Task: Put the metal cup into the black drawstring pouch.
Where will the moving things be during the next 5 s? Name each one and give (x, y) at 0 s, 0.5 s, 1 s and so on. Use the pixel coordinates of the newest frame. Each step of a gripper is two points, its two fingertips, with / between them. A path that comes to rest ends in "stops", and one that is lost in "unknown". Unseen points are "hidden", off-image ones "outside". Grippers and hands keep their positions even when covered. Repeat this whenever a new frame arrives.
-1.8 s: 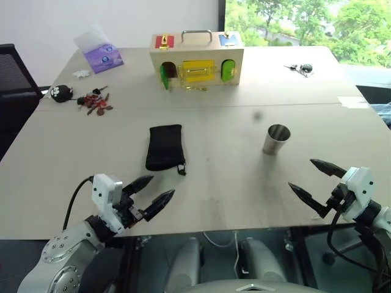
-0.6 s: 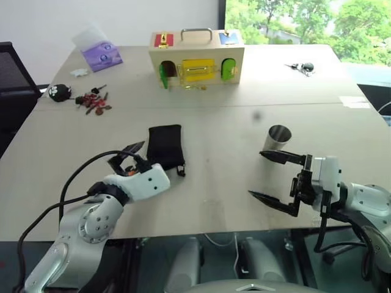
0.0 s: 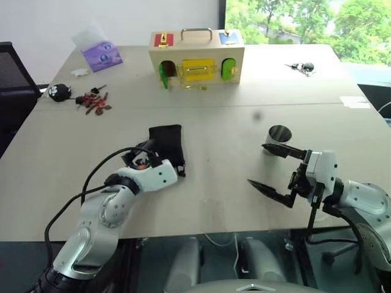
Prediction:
black drawstring pouch: (166, 148) (171, 144) (181, 142) (190, 139) (189, 139) (190, 139) (194, 139) (196, 139) (194, 135) (188, 132) (182, 129)
metal cup: (277, 139) (277, 139) (277, 139) (277, 139) (277, 139) (280, 139) (252, 140) (222, 146) (209, 150) (197, 142) hidden
left gripper: (154, 140)/(166, 160) (164, 139)/(174, 153) (182, 140)/(184, 145) (193, 136)/(194, 140) (191, 135)/(192, 139) (191, 134)/(192, 139) (200, 136)/(201, 140) (204, 138)/(205, 142) (205, 139)/(206, 143) (206, 138)/(207, 142) (203, 133)/(204, 137)
right gripper: (261, 145)/(247, 179) (279, 135)/(261, 165) (292, 97)/(274, 121) (282, 103)/(265, 120) (289, 109)/(275, 129) (289, 121)/(283, 133) (261, 131)/(260, 137) (232, 141)/(230, 146) (218, 146)/(216, 153) (204, 140)/(201, 146) (190, 129)/(189, 135)

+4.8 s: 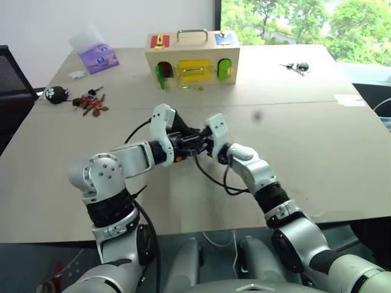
black drawstring pouch: (182, 130) (183, 127) (187, 126) (200, 129) (195, 131) (192, 135) (189, 136) (202, 136) (218, 126) (224, 125) (223, 125)
metal cup: hidden hidden hidden hidden (201, 134) (198, 137) (192, 137) hidden (222, 124) stops
left gripper: (204, 136)/(205, 140) (201, 128)/(203, 132) (201, 120)/(202, 123) (204, 111)/(206, 114) (195, 115)/(198, 118) (193, 119)/(195, 122) (181, 121)/(185, 124) (174, 118)/(185, 120) (186, 95)/(204, 107) (213, 83)/(232, 100) (232, 78)/(245, 92)
right gripper: (191, 132)/(190, 137) (189, 125)/(188, 132) (192, 116)/(190, 128) (221, 107)/(211, 131) (235, 119)/(219, 139) (222, 126)/(215, 139) (228, 103)/(227, 107) (219, 50)/(217, 56) (212, 29)/(209, 35) (209, 27)/(207, 34) (223, 19)/(222, 25)

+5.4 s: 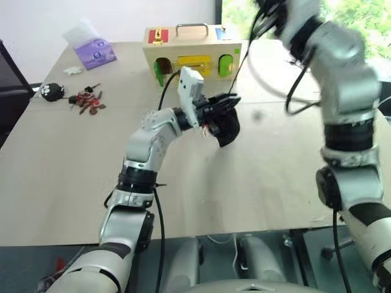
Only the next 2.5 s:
black drawstring pouch: (224, 124) (214, 117) (222, 128) stops
left gripper: (237, 94)/(241, 98) (222, 87)/(226, 91) (240, 126)/(247, 137) (195, 138)/(215, 154) (160, 147)/(181, 156) (161, 148)/(181, 159)
right gripper: (257, 0)/(256, 5) (301, 27)/(299, 33) (298, 131)/(290, 137) (310, 146)/(290, 164) (306, 147)/(285, 166) (309, 150)/(288, 168)

